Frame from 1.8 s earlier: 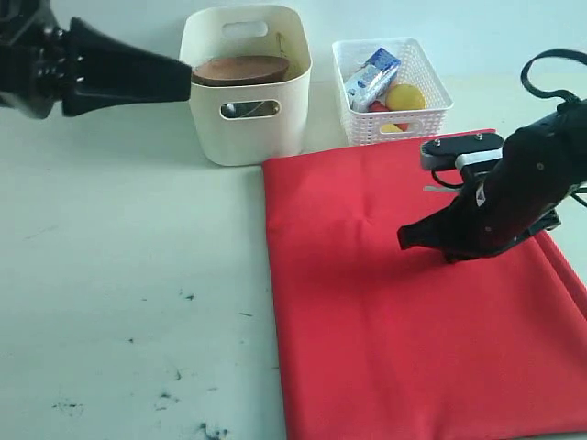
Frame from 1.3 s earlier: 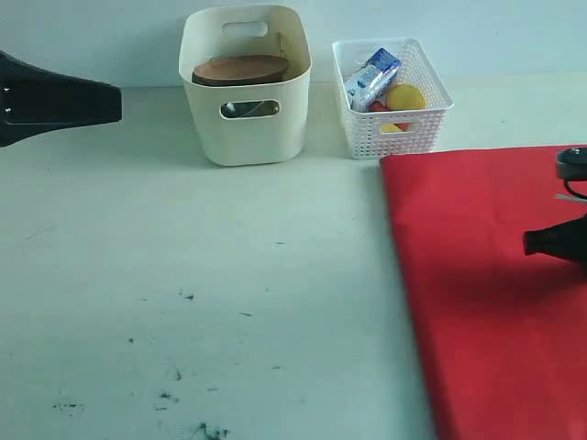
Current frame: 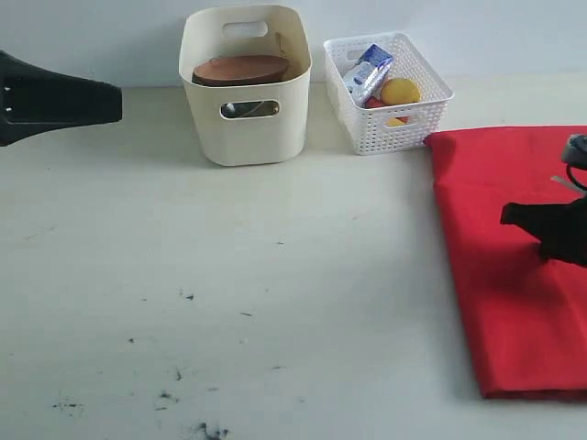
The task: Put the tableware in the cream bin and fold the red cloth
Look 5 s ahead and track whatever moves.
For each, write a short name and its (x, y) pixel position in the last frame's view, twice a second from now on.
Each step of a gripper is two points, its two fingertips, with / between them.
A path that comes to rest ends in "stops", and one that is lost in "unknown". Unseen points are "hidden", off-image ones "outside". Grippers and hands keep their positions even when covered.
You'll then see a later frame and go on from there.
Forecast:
red cloth: (585, 264) (585, 265) (585, 250) (585, 216) (577, 182) (559, 151) (556, 145) stops
robot's left gripper: (147, 103)/(147, 103) (147, 108)/(147, 108) (147, 110)/(147, 110) (147, 117)/(147, 117) (147, 117)/(147, 117) (147, 117)/(147, 117) (130, 94)/(131, 94) (35, 151)/(35, 152) outside outside outside
robot's right gripper: (549, 266)/(550, 266) outside outside (547, 171)/(547, 171) outside (554, 164)/(554, 164) (578, 96)/(578, 96) outside outside stops

